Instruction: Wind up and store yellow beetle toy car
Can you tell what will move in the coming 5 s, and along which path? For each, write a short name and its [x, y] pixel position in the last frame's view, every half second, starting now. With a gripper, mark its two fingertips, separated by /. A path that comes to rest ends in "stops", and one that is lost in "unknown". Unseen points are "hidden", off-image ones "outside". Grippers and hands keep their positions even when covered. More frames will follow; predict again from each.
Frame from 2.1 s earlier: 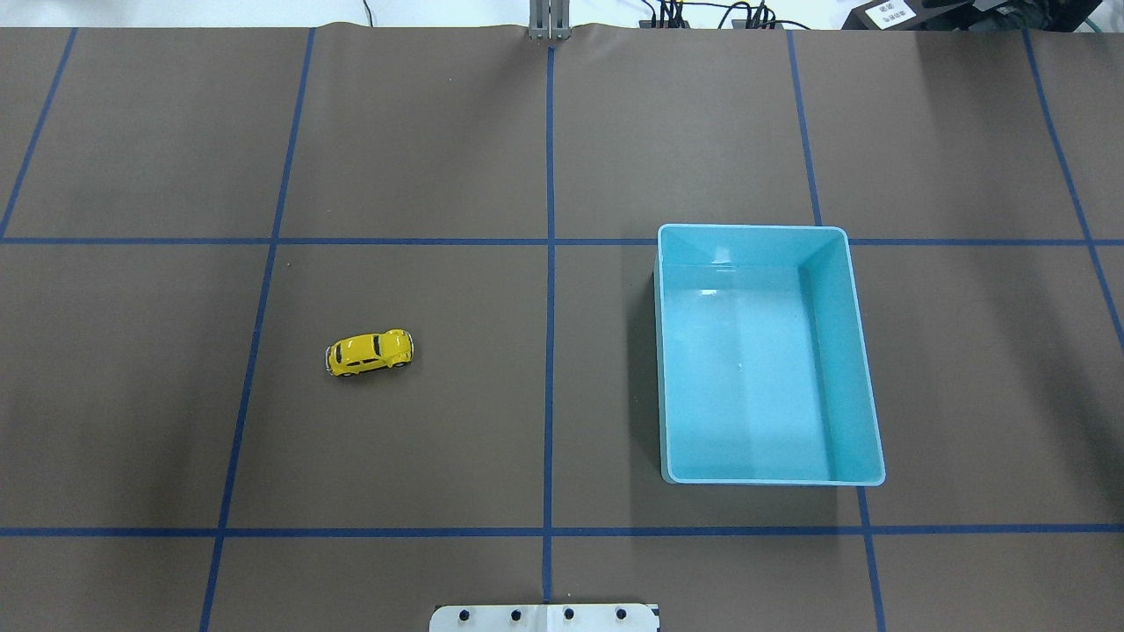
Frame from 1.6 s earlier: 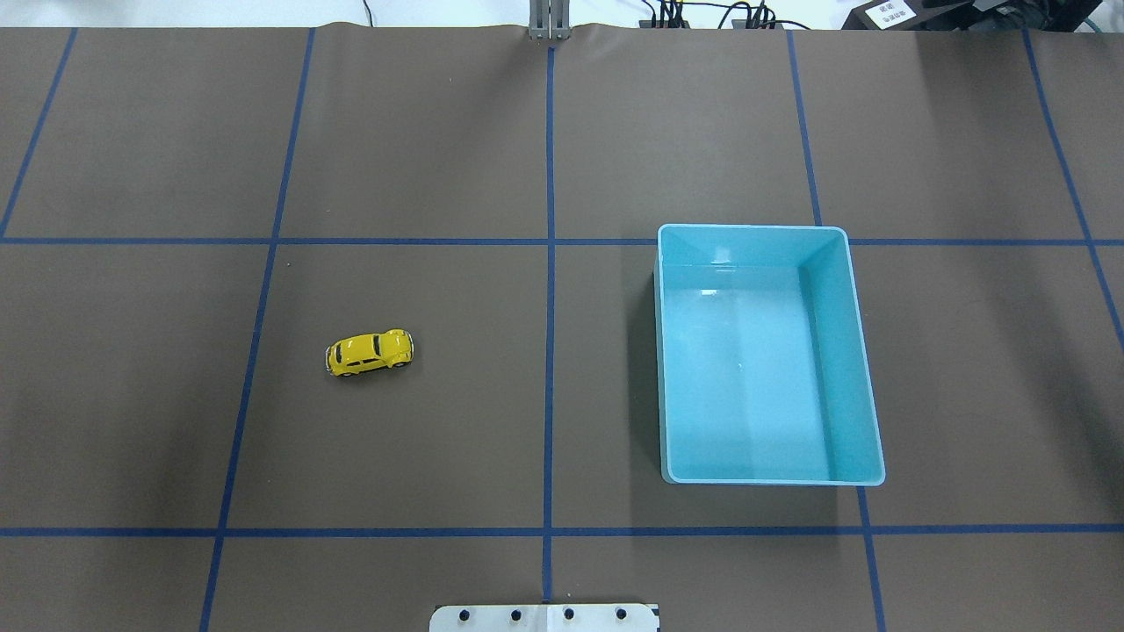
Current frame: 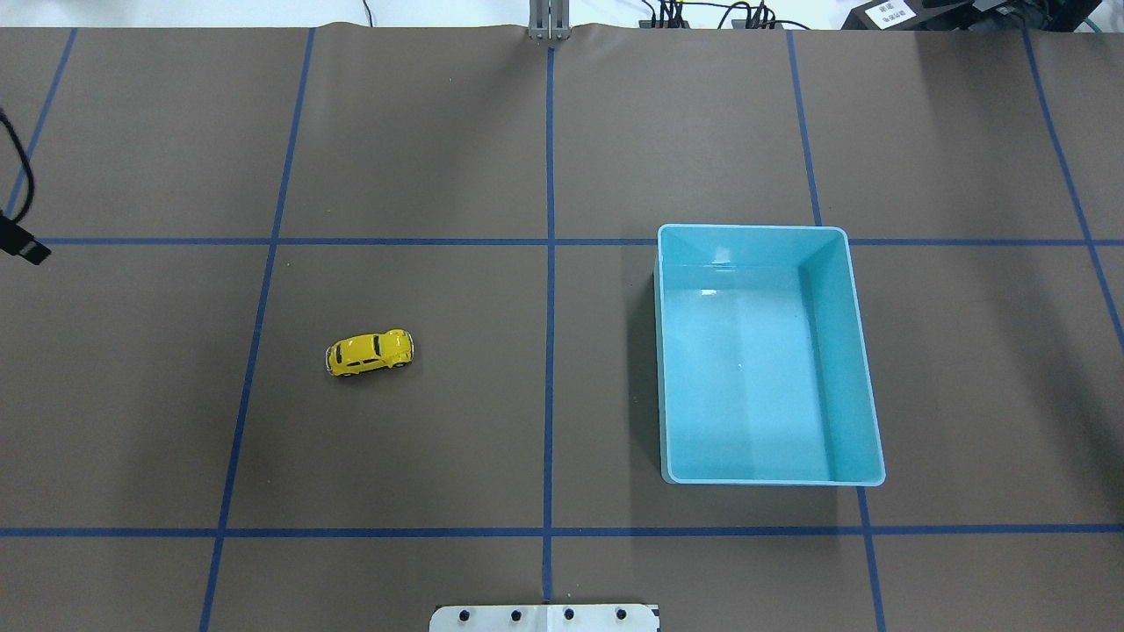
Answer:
robot's left gripper: outside/[44, 257] [196, 241]/[229, 294] [306, 273]/[322, 337] [360, 249]/[361, 314] [375, 246]/[375, 311] [391, 294]/[399, 356] [412, 349]/[418, 412] [413, 350]/[418, 414] [398, 314]/[405, 375] [391, 300]/[399, 360] [383, 303]/[392, 362]

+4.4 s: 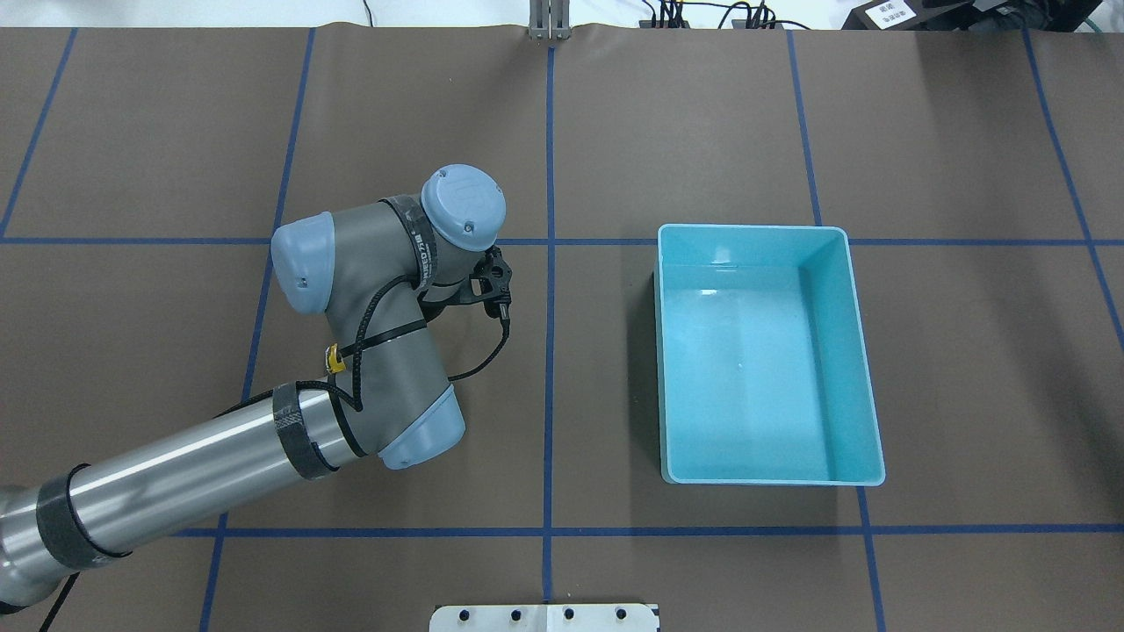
yellow beetle toy car: [371, 353] [371, 353] [371, 353] [371, 353] [371, 353] hidden hidden [324, 298] [307, 310] [293, 320] [288, 324]
robot's left gripper: [392, 300]/[400, 360] [383, 302]/[392, 362] [387, 309]/[396, 366] [391, 319]/[400, 371] [393, 334]/[399, 366] [381, 309]/[386, 342] [364, 281]/[360, 314] [346, 285]/[342, 318] [330, 296]/[325, 329] [321, 305]/[316, 337] [318, 310]/[312, 343]

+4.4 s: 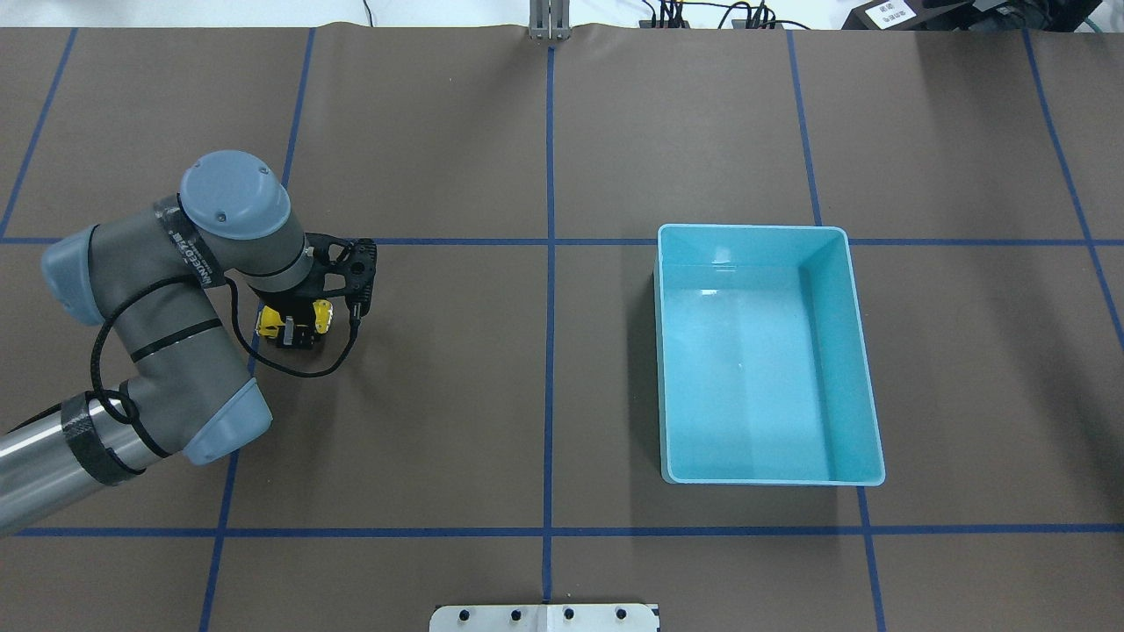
yellow beetle toy car: [293, 320] [289, 324] [285, 328] [276, 331] [259, 333] [248, 335] [240, 339] [232, 344] [224, 348] [218, 351] [216, 351]
robot's left gripper: [322, 304]/[317, 336] [319, 309]/[313, 341] [313, 316]/[307, 349] [302, 321]/[295, 353] [290, 320]/[283, 352] [278, 321]/[271, 353] [275, 326]/[267, 358] [266, 330]/[258, 362] [258, 334]/[250, 366] stops

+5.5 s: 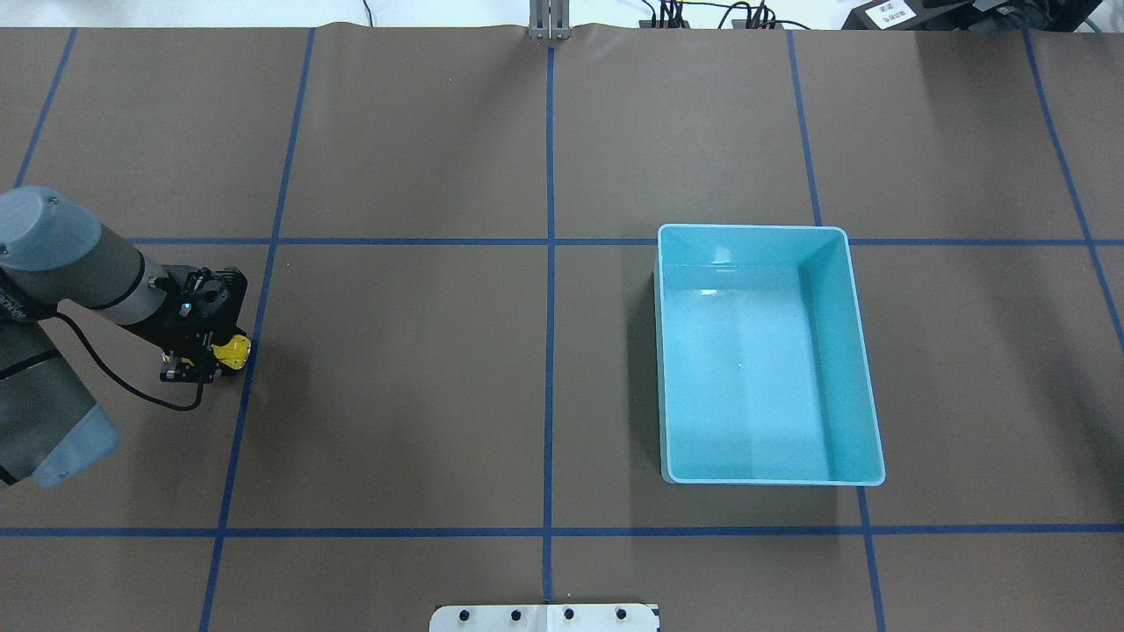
yellow beetle toy car: [207, 353] [200, 355] [241, 360] [358, 372] [453, 383] [464, 384] stops
robot's left gripper: [242, 340]/[233, 372] [235, 341]/[225, 374] [231, 323]/[214, 383] [229, 322]/[213, 382] [228, 321]/[211, 380] [219, 312]/[204, 372] [141, 274]/[137, 333] [55, 218]/[63, 277] outside outside outside
robot's right gripper: outside outside outside outside outside outside outside [1032, 99]/[1118, 98] [800, 185]/[875, 149] [655, 325]/[699, 253] [565, 411]/[585, 334]

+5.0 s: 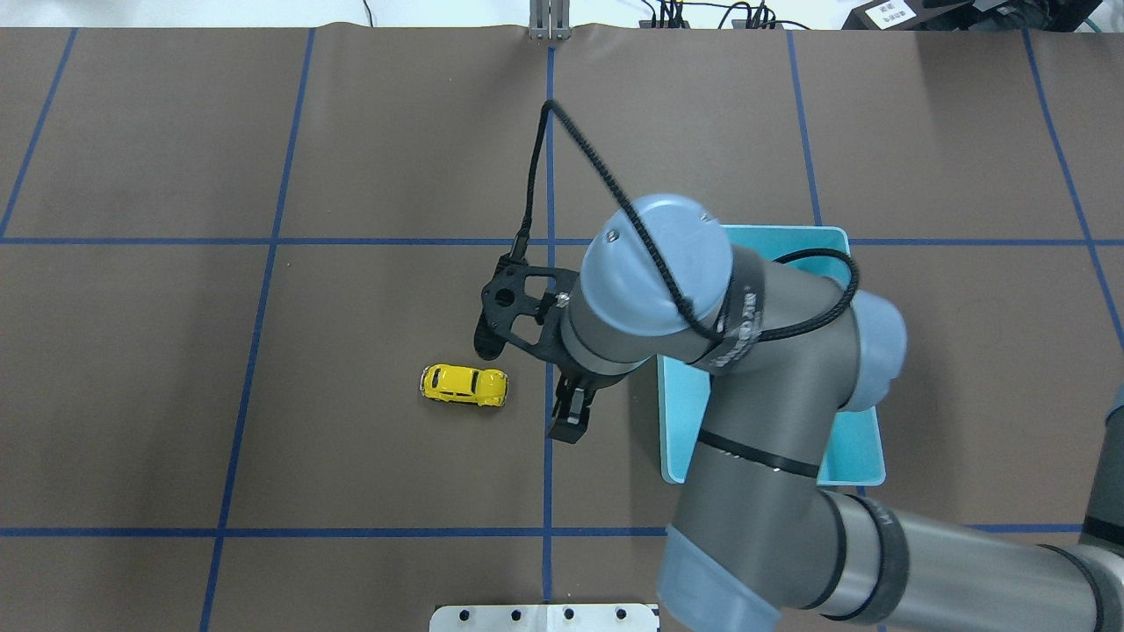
yellow beetle toy car: [464, 384] [464, 384] [464, 384] [464, 384] [464, 384] [464, 384] [464, 384] [451, 376] [429, 349] [525, 288] [748, 271]
robot's right gripper: [570, 409]/[590, 332] [517, 438]/[533, 366] [491, 431]/[506, 363] [472, 414]/[483, 349] [468, 404]/[479, 339] [458, 402]/[468, 338] [459, 415]/[469, 352] [447, 400]/[456, 369] [426, 351]/[435, 315] [645, 257]/[645, 218] [749, 301]/[744, 265]

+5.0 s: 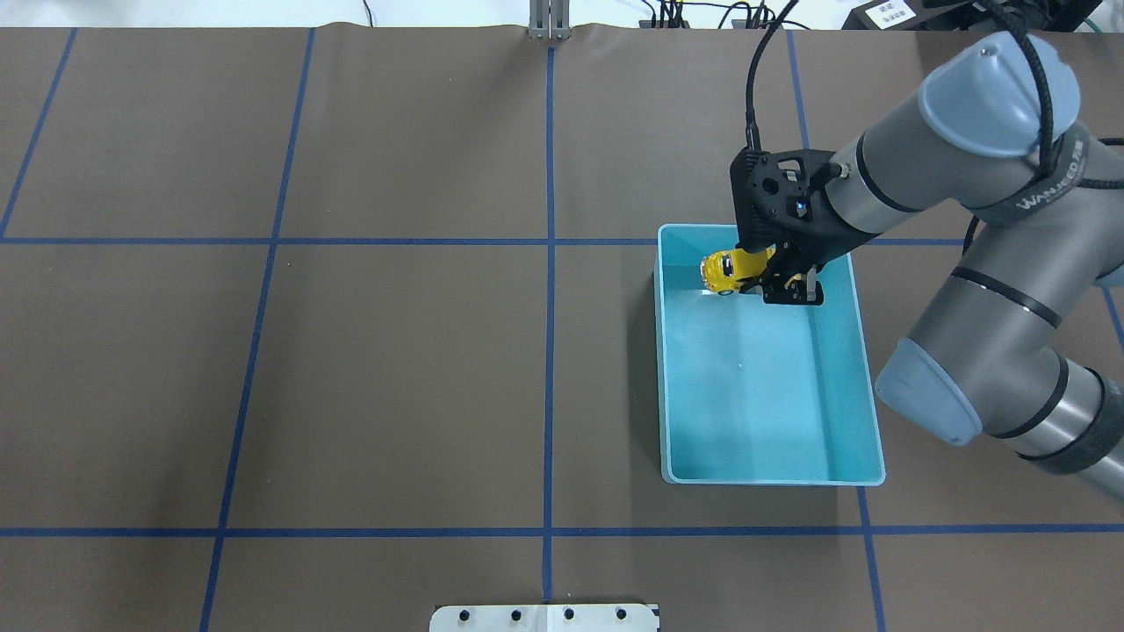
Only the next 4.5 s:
yellow beetle toy car: [748, 269] [749, 321] [739, 361] stops
robot's right gripper: [749, 298]/[743, 262] [746, 355]/[740, 322] [739, 379]/[733, 348] [740, 386]/[735, 346] [741, 373]/[734, 304] [814, 253]/[834, 187] [1055, 154]/[1122, 134] outside outside outside

